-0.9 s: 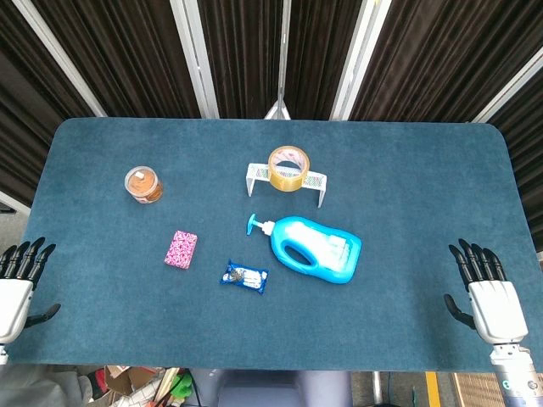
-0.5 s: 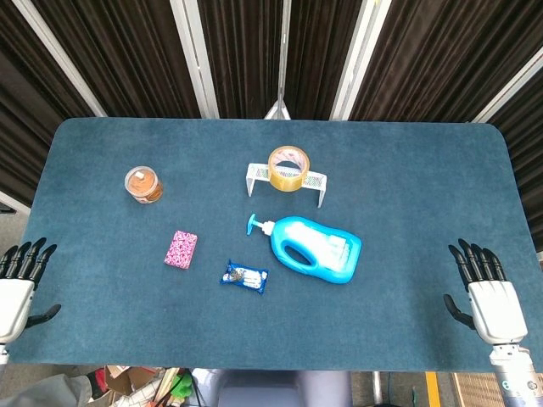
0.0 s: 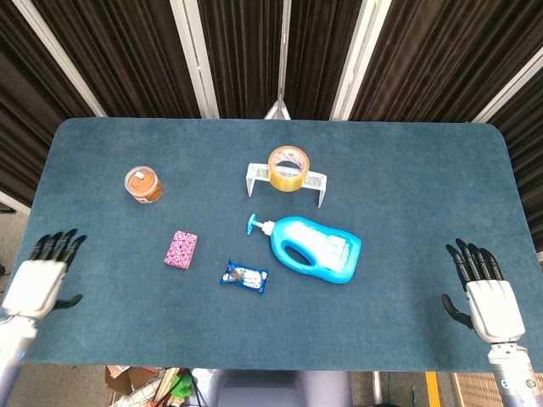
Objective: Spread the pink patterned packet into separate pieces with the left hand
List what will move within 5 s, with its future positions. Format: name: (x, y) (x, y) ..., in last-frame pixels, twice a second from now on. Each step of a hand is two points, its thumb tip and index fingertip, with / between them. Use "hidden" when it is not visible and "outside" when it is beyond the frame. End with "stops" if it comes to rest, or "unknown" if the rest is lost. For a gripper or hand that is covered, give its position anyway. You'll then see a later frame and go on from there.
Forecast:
pink patterned card stack: (181, 249) (181, 249) (181, 249) (181, 249) (183, 252) (174, 277) (171, 291) stops
pink patterned card stack: (181, 249) (181, 249) (181, 249) (181, 249) (183, 252) (174, 277) (171, 291) stops
left robot hand: (81, 296)/(86, 237) (136, 276)/(149, 221) (165, 272)/(180, 223) (175, 270)/(191, 228) (174, 274)/(194, 232) (163, 299)/(186, 257) (160, 313)/(184, 272) (160, 314)/(181, 266) (158, 311)/(177, 265) stops

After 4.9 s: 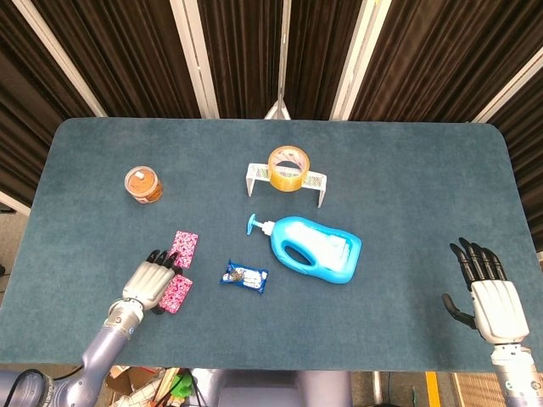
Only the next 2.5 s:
pink patterned card stack: (173, 293) (143, 278) (139, 274) (136, 267) (137, 260) (137, 260)
left robot hand: (159, 312)/(181, 271) (129, 298)/(152, 256) (125, 294)/(147, 252) (127, 288)/(147, 246) (116, 287)/(127, 236) (90, 291)/(92, 231)

